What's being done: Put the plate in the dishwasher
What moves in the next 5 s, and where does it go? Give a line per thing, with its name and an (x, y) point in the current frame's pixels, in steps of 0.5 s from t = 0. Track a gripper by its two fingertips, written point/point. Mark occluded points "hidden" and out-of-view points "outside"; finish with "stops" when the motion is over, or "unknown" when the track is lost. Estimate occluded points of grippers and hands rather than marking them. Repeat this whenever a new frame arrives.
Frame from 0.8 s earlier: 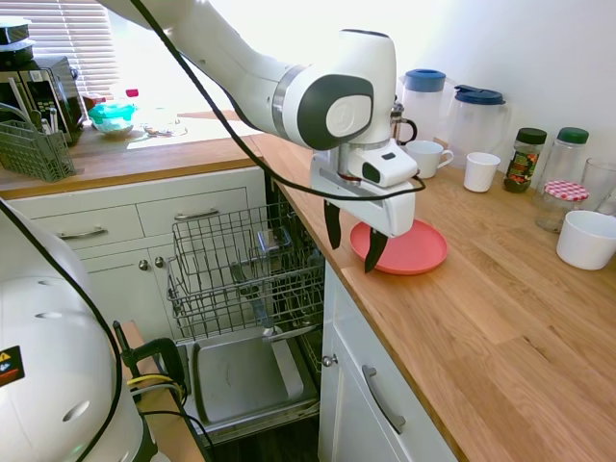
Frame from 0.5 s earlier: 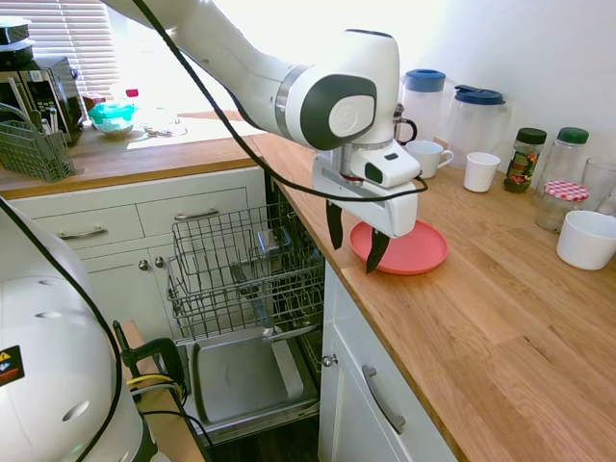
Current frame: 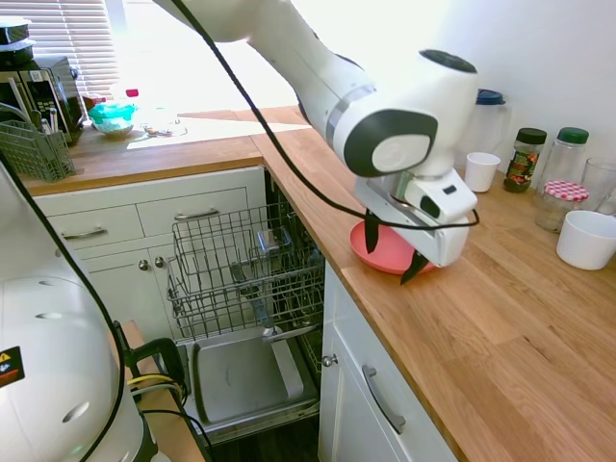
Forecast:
red plate: (398, 245) (398, 245) (397, 243) (396, 242) (395, 242) (389, 238) (366, 219) (334, 203) (284, 191) (234, 179) (232, 191)
gripper: (407, 280)/(375, 252) (425, 293)/(396, 259) (421, 278)/(396, 244) (421, 279)/(398, 244) (418, 281)/(403, 256) (411, 284)/(401, 267) (406, 273)/(406, 272) (372, 203)/(372, 203) (295, 155)/(295, 155) (246, 157)/(246, 157) (231, 163)/(231, 163)

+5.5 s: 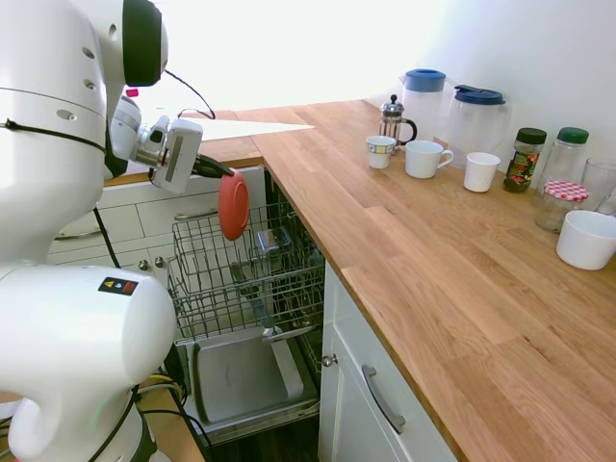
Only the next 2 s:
red plate: (233, 204) (231, 222) (229, 240) (223, 245) (218, 250)
gripper: (231, 169)/(231, 169) (226, 195)/(226, 195) (229, 209)/(229, 209) (227, 217)/(227, 217) (219, 209)/(215, 213)

